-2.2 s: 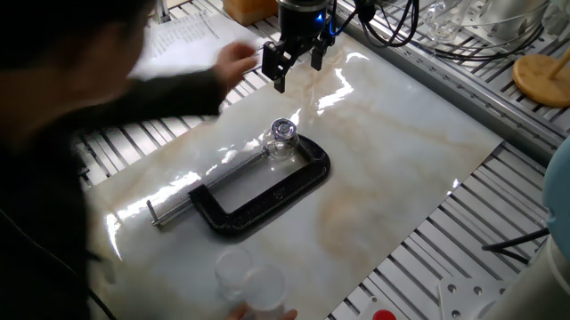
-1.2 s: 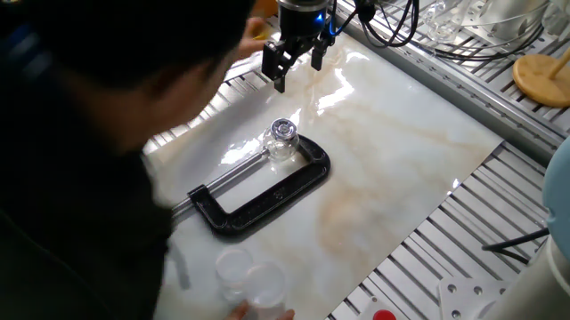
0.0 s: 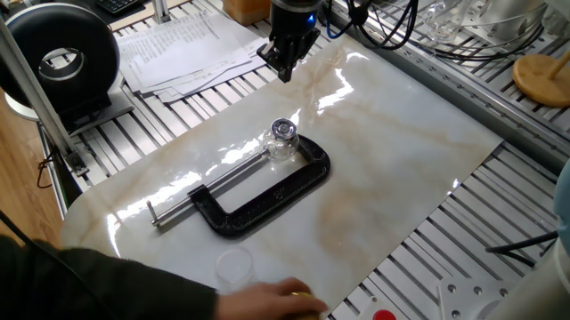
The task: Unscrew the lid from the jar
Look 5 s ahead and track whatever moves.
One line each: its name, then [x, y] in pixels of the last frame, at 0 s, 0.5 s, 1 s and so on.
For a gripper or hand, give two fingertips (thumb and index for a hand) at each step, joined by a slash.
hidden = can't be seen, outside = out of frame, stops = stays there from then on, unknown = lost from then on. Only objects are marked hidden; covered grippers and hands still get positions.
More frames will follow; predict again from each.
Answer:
gold lid: [305, 309] [320, 317] stops
hand on the left: [307, 316]/[326, 307] [328, 312]/[324, 291] [165, 250]/[170, 224] [153, 228]/[156, 208] outside outside outside outside outside outside outside
hand on the right: outside outside [148, 309]/[175, 290] [164, 264]/[197, 250] [171, 259]/[197, 250] [169, 289]/[180, 282] [174, 292]/[183, 284] stops
gripper: [282, 79]/[282, 79] [289, 78]/[289, 77] [286, 72]/[287, 72] [284, 71]/[285, 71] [287, 72]/[288, 72] [289, 71]/[290, 71] [286, 85]/[286, 84] [271, 93]/[288, 78] [261, 102]/[276, 86] [263, 115]/[278, 99] [267, 127]/[283, 110]

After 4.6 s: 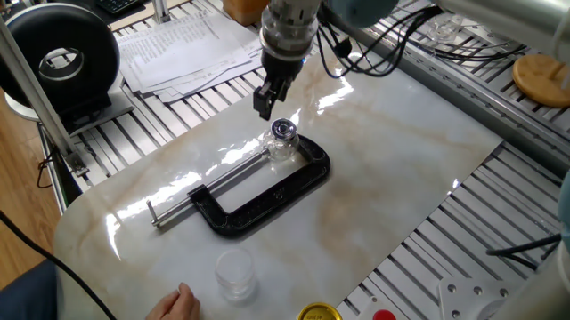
hand on the left: outside outside outside outside [193, 196]/[213, 187] [205, 187]/[219, 174] [226, 178]/[238, 161] [236, 177]/[248, 157] stops
hand on the right: [176, 292]/[183, 284] [176, 292]/[183, 284] [185, 267]/[198, 259] [194, 243]/[213, 234] [202, 219]/[228, 209] stops
gripper: [264, 117]/[279, 100] [268, 127]/[283, 110] [271, 134]/[286, 116] [271, 137]/[286, 120] [273, 137]/[286, 122] [275, 136]/[284, 125] [282, 131]/[282, 131] [282, 132]/[282, 132] [285, 132]/[286, 132] [277, 139]/[277, 138] [278, 137]/[278, 136]

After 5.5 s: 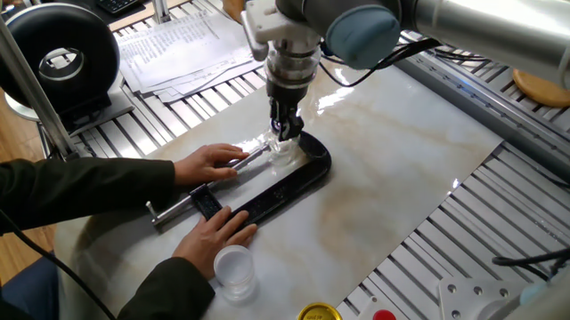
silver metal lid: [286, 126] [282, 127] [280, 128] [269, 131] [252, 136] [238, 140] [237, 141] [240, 140] [242, 140] [258, 133] [280, 121]
small clear glass jar: [283, 140] [281, 142] [279, 142] [269, 146] [253, 151] [240, 156] [240, 156] [242, 156] [243, 156] [258, 150] [280, 138]
black C-clamp: [250, 186] [248, 186] [247, 187] [237, 192] [220, 200] [207, 206] [207, 206] [208, 205] [210, 204] [227, 196] [251, 184]
hand on the left: [236, 172]/[248, 156] [235, 174]/[247, 157] [234, 175]/[246, 157] [234, 170]/[247, 151] [234, 161]/[249, 140] [236, 155]/[251, 131] [232, 154]/[255, 134] [200, 186]/[220, 164] [171, 215]/[187, 197] [177, 213]/[193, 200] [203, 197]/[214, 184]
hand on the right: [203, 218]/[229, 208] [201, 217]/[227, 207] [200, 217]/[226, 207] [205, 202]/[235, 192] [213, 177]/[249, 166] [219, 157]/[261, 146] [220, 157]/[260, 146] [222, 154]/[262, 145] [195, 200]/[229, 187] [184, 237]/[209, 221] [210, 219]/[233, 206]
gripper: [282, 129]/[282, 129] [273, 141]/[265, 119] [273, 141]/[262, 115] [273, 134]/[272, 110] [268, 135]/[280, 114] [267, 132]/[284, 116] [273, 129]/[290, 115] [276, 124]/[294, 111] [271, 122]/[292, 106] [261, 119]/[284, 100] [259, 117]/[281, 99]

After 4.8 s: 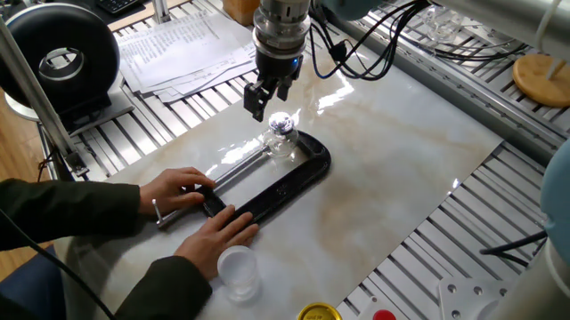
hand on the left: [203, 197]/[215, 185] [204, 195]/[214, 183] [211, 184]/[219, 168] [222, 167]/[228, 144] [239, 155]/[241, 129] [271, 143]/[266, 116] stops
hand on the right: [209, 220]/[232, 207] [210, 218]/[233, 205] [212, 209]/[235, 196] [215, 196]/[238, 183] [218, 193]/[244, 180] [223, 196]/[256, 185] [223, 199]/[261, 188] stops
gripper: [258, 118]/[280, 100] [264, 115]/[285, 97] [268, 120]/[289, 101] [268, 125]/[288, 106] [268, 128]/[288, 110] stops

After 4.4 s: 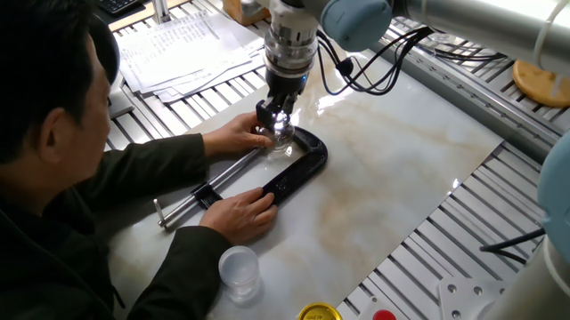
gripper: [269, 128]/[286, 113] [270, 128]/[286, 113] [271, 126]/[283, 115] [275, 122]/[282, 113] [275, 123]/[279, 111] [278, 129]/[279, 111] [280, 133]/[278, 106] [272, 126]/[277, 99] [264, 129]/[277, 107] [265, 129]/[278, 110] [272, 123]/[277, 116]

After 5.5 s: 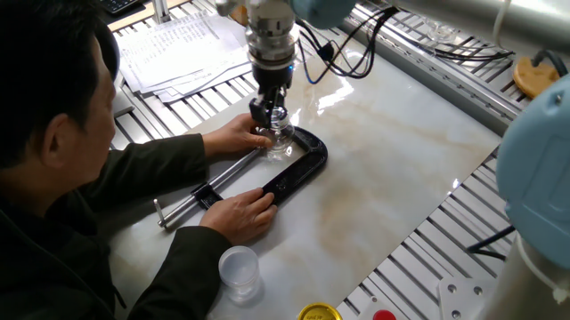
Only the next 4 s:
silver metal lid: [275, 113] [273, 108] [283, 97] [286, 96] [289, 95] [297, 117] stops
hand on the left: [271, 143]/[266, 118] [271, 145]/[265, 121] [235, 149]/[241, 127] [223, 168]/[231, 151] [211, 187]/[221, 174] stops
gripper: [274, 119]/[274, 118] [270, 114]/[270, 113] [279, 103]/[279, 102] [280, 107]/[285, 93] [282, 107]/[286, 93] [293, 106]/[296, 84] [300, 98]/[300, 95] [310, 77]/[310, 77] [302, 67]/[302, 67]

